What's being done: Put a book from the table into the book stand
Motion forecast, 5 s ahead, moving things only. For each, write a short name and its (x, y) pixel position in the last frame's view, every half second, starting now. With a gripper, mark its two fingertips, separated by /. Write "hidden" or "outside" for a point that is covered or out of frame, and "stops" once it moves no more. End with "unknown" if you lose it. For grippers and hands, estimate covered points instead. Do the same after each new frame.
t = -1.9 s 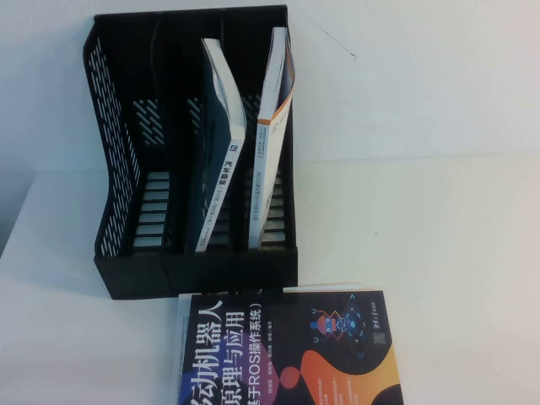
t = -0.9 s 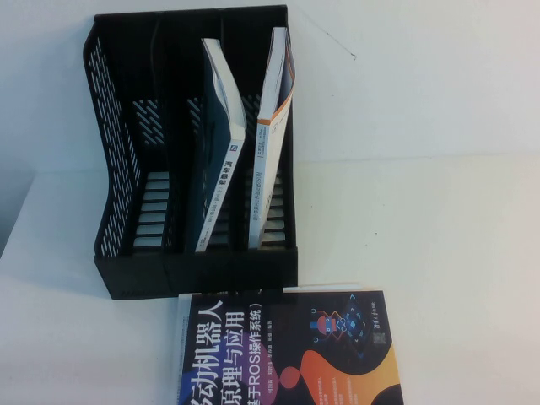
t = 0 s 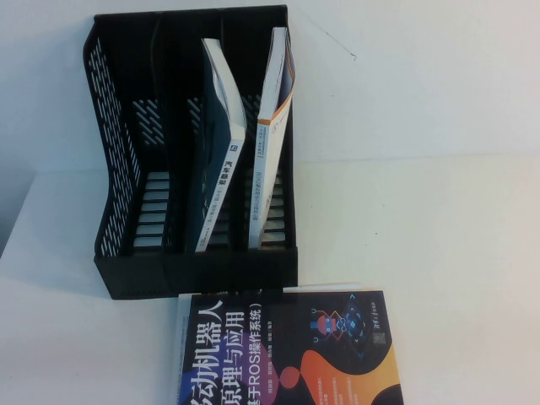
dark book with orange and purple cover: (289, 364) (289, 364) (289, 364) (289, 364) (289, 364) (288, 364) (276, 364) (256, 364) (240, 364) (235, 364) (233, 364)
robot's left gripper: outside outside outside (20, 359)/(21, 359) (110, 352)/(110, 352) (97, 374)/(97, 374) (106, 383)/(106, 383) (118, 347)/(118, 347) (119, 341)/(119, 341) (134, 353)/(134, 353) (144, 336)/(144, 336)
robot's right gripper: outside outside outside outside (494, 331)/(494, 331) (419, 372)/(420, 372) (374, 352)/(374, 352) (373, 359)/(373, 359) (344, 361)/(344, 361) (331, 347)/(332, 347) (471, 260)/(472, 260)

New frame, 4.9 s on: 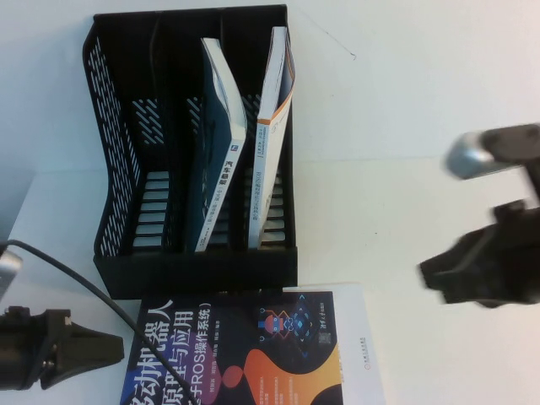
dark book with orange and purple cover: (233, 364) (233, 364) (233, 364) (234, 363) (238, 363) (240, 363) (222, 349) (182, 319) (134, 257) (86, 195) (70, 157)
robot's left gripper: (139, 332)/(139, 332) (143, 329)/(156, 314) (142, 342)/(159, 319) (168, 356)/(188, 334) (169, 354)/(182, 339) (171, 351)/(178, 344) (153, 322)/(159, 317) (131, 269)/(138, 266) (77, 146)/(85, 143) outside/(4, 82) (16, 58)/(26, 54)
robot's right gripper: (415, 273)/(416, 273) outside outside outside outside outside outside outside outside stops

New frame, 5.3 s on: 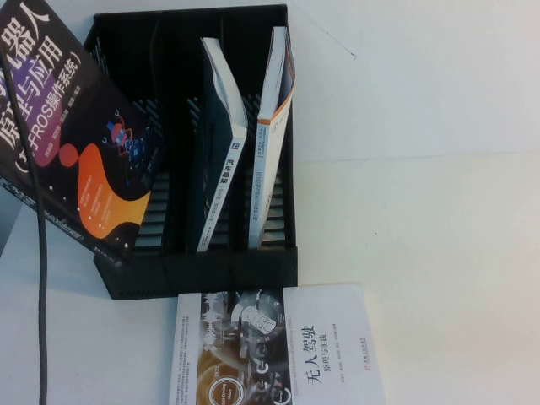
dark book with orange and purple cover: (65, 137) (60, 113) (77, 111) (109, 129) (141, 147) (148, 150) stops
robot's left gripper: (23, 29)/(32, 25) (24, 12)/(33, 8) (44, 11)/(53, 7) (69, 17)/(91, 11) outside outside outside outside outside outside outside

